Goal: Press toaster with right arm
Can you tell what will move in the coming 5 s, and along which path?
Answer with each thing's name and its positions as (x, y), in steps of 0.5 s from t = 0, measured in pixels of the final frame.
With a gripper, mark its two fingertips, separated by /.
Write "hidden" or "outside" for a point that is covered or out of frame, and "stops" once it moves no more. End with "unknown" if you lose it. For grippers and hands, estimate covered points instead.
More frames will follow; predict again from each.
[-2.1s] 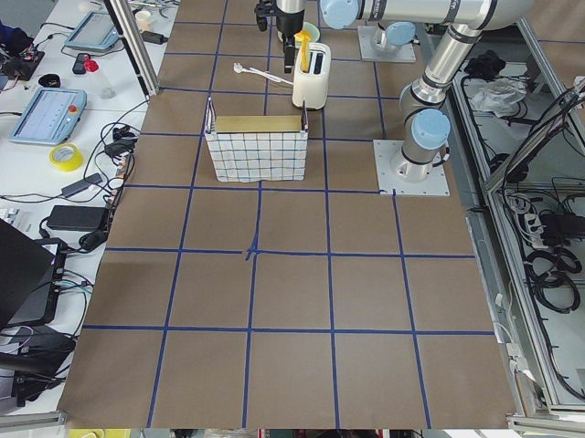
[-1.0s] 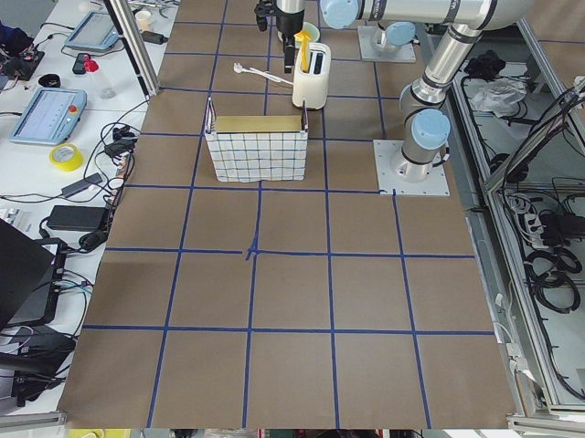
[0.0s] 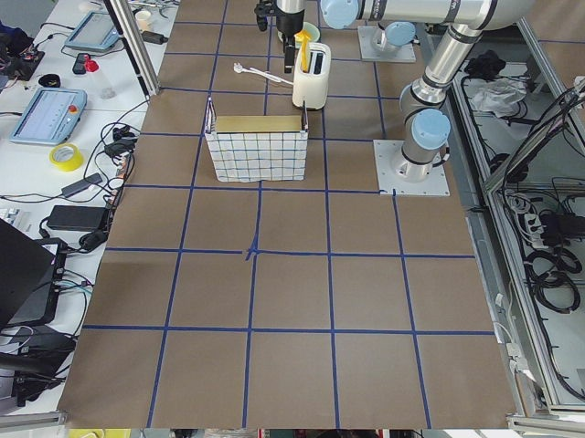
robot's right gripper: outside outside (315, 8)/(315, 8) (315, 23)/(315, 23) (315, 33)/(315, 32) (315, 37)/(315, 37) (314, 39)/(314, 39) (315, 40)/(315, 40) (315, 42)/(315, 42) (318, 47)/(318, 47) (318, 50)/(318, 50)

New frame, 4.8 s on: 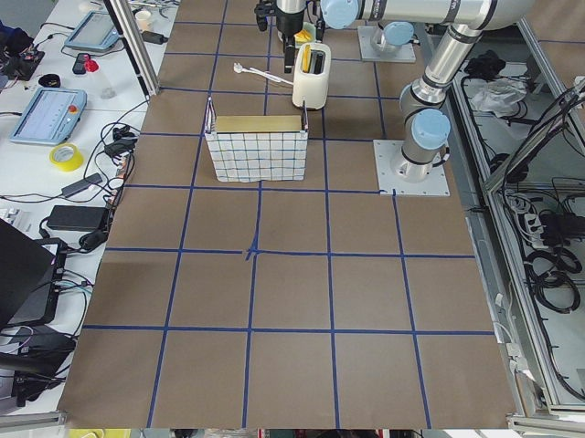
robot's right gripper: (318, 49)/(318, 49) (317, 51)/(317, 51) (315, 55)/(315, 55) (310, 50)/(310, 50) (306, 37)/(306, 37) (303, 18)/(303, 18) outside outside outside stops

